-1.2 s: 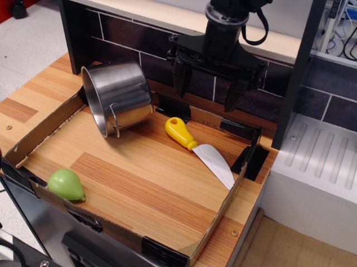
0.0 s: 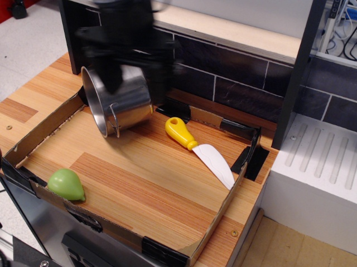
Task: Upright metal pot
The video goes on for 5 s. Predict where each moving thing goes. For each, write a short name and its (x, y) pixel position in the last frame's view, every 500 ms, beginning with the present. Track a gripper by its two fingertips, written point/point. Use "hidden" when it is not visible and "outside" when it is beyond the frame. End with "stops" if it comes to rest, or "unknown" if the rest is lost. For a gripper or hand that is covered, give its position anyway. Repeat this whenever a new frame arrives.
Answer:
metal pot: (117, 97) (117, 97) (117, 97) (117, 97) (118, 97) (119, 97) (104, 103) (85, 111) (74, 119) (76, 127) (76, 127)
black robot gripper: (112, 92)/(158, 104) (69, 95)/(111, 105) (74, 103)/(114, 113) (83, 110)/(120, 118) (92, 117)/(120, 123) (100, 123)/(120, 127) (89, 120)/(108, 124) (73, 113)/(94, 120) (74, 108)/(93, 114) (96, 103)/(112, 109) (91, 89)/(127, 98)

